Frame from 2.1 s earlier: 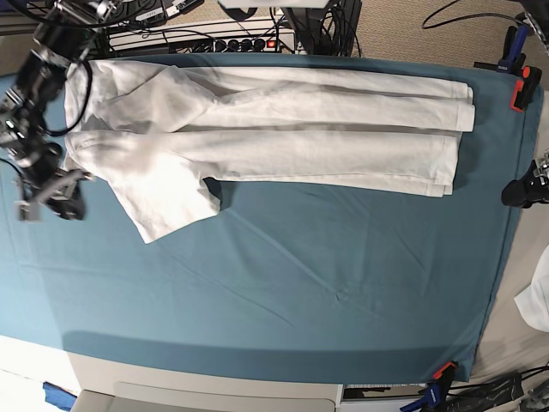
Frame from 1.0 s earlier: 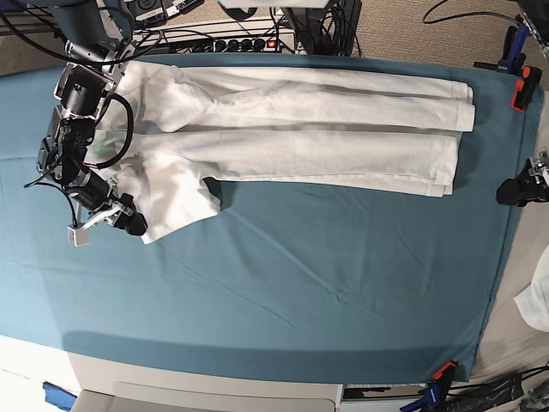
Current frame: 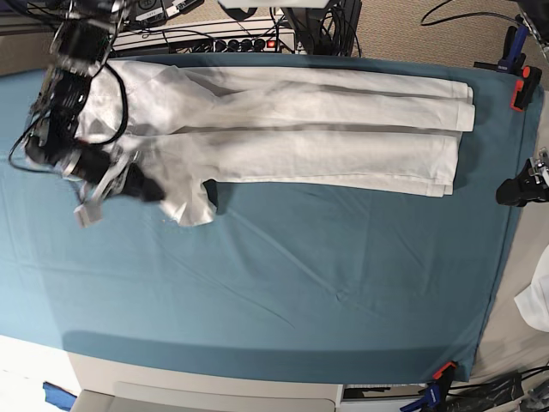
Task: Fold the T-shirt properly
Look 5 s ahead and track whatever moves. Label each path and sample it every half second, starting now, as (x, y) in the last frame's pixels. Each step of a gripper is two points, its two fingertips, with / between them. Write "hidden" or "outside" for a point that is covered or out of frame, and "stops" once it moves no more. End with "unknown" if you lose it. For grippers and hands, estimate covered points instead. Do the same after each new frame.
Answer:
robot's left gripper: (511, 207)/(503, 205) (511, 207)/(503, 205) (511, 209)/(504, 207) (511, 203)/(504, 201) (504, 145)/(493, 143) (472, 151)/(461, 149) (454, 149)/(443, 148) (463, 151)/(451, 149) (458, 152)/(446, 151) (453, 152)/(441, 151) (459, 147)/(447, 145)
robot's right gripper: (162, 192)/(162, 193) (209, 107)/(208, 108) (207, 91)/(202, 94) (186, 138)/(171, 148) (141, 178)/(124, 183) stops

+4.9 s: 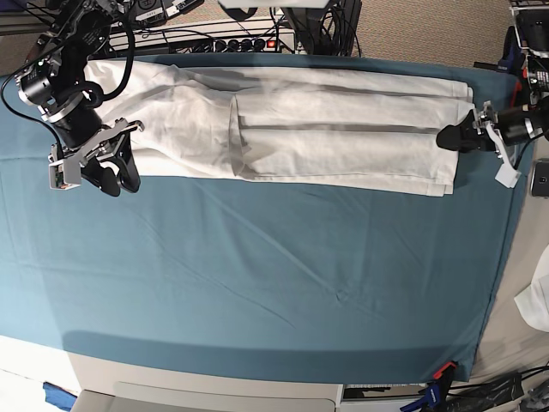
white T-shirt: (262, 125) (262, 125) (262, 125) (262, 125) (262, 124) (250, 122) (222, 121) (203, 121) (197, 122) stops
robot's left gripper: (453, 148)/(442, 146) (472, 146)/(459, 145) (457, 148)/(445, 148) (453, 147)/(442, 146) (445, 140)/(443, 140) (423, 140)/(422, 138) (314, 118)/(313, 114) (237, 123)/(235, 118) (211, 127)/(209, 123) (211, 131)/(205, 118) (212, 147)/(203, 126)
robot's right gripper: (140, 179)/(124, 184) (140, 179)/(124, 184) (140, 179)/(124, 183) (140, 179)/(124, 184) (140, 179)/(124, 184) (126, 177)/(108, 181) (86, 171)/(68, 169) (75, 163)/(59, 160) stops

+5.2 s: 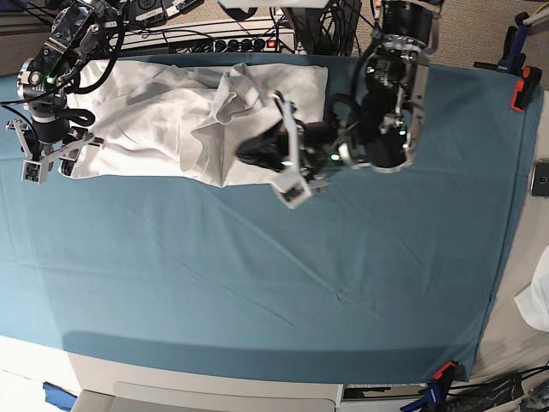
robot's left gripper: (236, 156)/(236, 156) (272, 128)/(271, 127) (210, 87)/(210, 86) (198, 74)/(198, 73) (216, 83)/(214, 76) stops
robot's right gripper: (74, 163)/(57, 160) (77, 166)/(61, 163) (77, 166)/(61, 163) (57, 169)/(40, 167) (10, 149)/outside (38, 150)/(35, 141) (64, 141)/(63, 132) (77, 142)/(76, 133) (82, 137)/(80, 129) (87, 127)/(80, 122) (86, 127)/(78, 123)

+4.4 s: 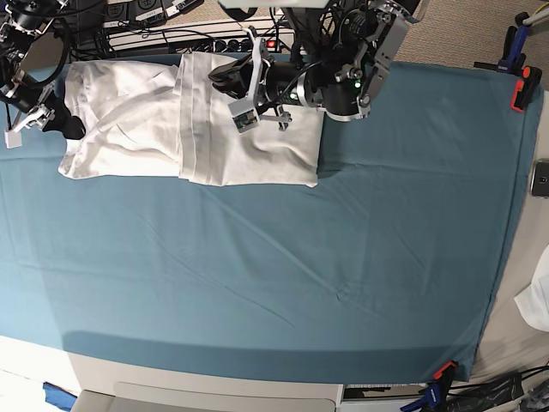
white T-shirt: (195, 120) (195, 120) (195, 120) (197, 120) (200, 119) (209, 118) (223, 116) (237, 116) (253, 119) (269, 121) (269, 121)
robot's left gripper: (217, 85)/(214, 79) (217, 85)/(214, 79) (217, 86)/(214, 80) (217, 89)/(214, 82) (217, 89)/(214, 82) (219, 86)/(217, 79) (221, 90)/(218, 83) (262, 125)/(258, 118) (322, 136)/(318, 130) (321, 122)/(318, 116) (321, 122)/(318, 116)
robot's right gripper: (87, 129)/(80, 123) (86, 127)/(78, 123) (99, 121)/(91, 116) (110, 123)/(103, 119) (130, 121)/(125, 119) (129, 121)/(126, 120) (151, 112)/(148, 114) (204, 95)/(200, 97) (248, 99)/(244, 101) (280, 118)/(275, 120) (286, 118)/(270, 126)

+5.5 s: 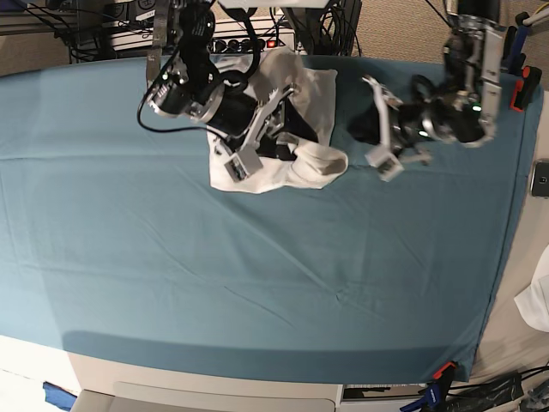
robot's left gripper: (348, 133)/(343, 128) (403, 168)/(398, 163) (403, 168)/(398, 163) (406, 169)/(396, 160) (406, 169)/(396, 160) (406, 165)/(396, 157) (379, 139)/(371, 129) (339, 116)/(334, 105) (284, 81)/(280, 69) stops
robot's right gripper: (316, 131)/(301, 142) (302, 156)/(285, 167) (331, 136)/(316, 151) (340, 133)/(323, 152) (350, 129)/(331, 152) (345, 130)/(324, 154) (284, 165)/(257, 185) (248, 145)/(245, 147) (246, 157)/(245, 157) (229, 171)/(228, 171) (239, 179)/(217, 185)

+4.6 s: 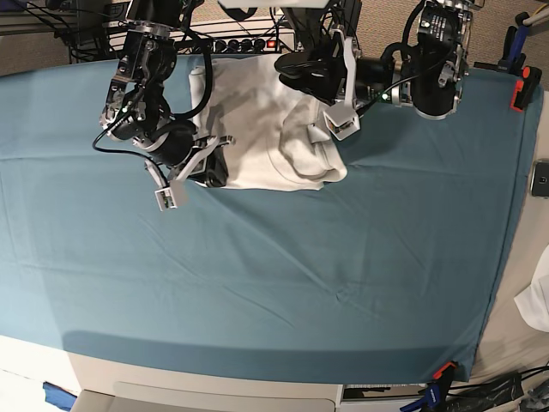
white T-shirt: (265, 123) (266, 122) (267, 122) (268, 121) (277, 117) (269, 122) (263, 125) (263, 126) (261, 129) (264, 134) (271, 136)
robot's left gripper: (285, 81)/(281, 69) (287, 81)/(283, 69) (288, 82)/(284, 70) (289, 82)/(284, 70) (291, 84)/(286, 73) (327, 113)/(319, 99) (378, 103)/(361, 90) (329, 88)/(311, 73) (319, 88)/(314, 84) (326, 117)/(325, 117) (337, 151)/(336, 150)
robot's right gripper: (225, 172)/(225, 172) (233, 185)/(211, 191) (182, 181)/(167, 177) (207, 176)/(195, 172) (235, 173)/(222, 172) (209, 172)/(207, 171) (204, 172)/(201, 171) (204, 172)/(201, 171) (204, 172)/(201, 171) (205, 169)/(203, 169) (212, 145)/(210, 145)

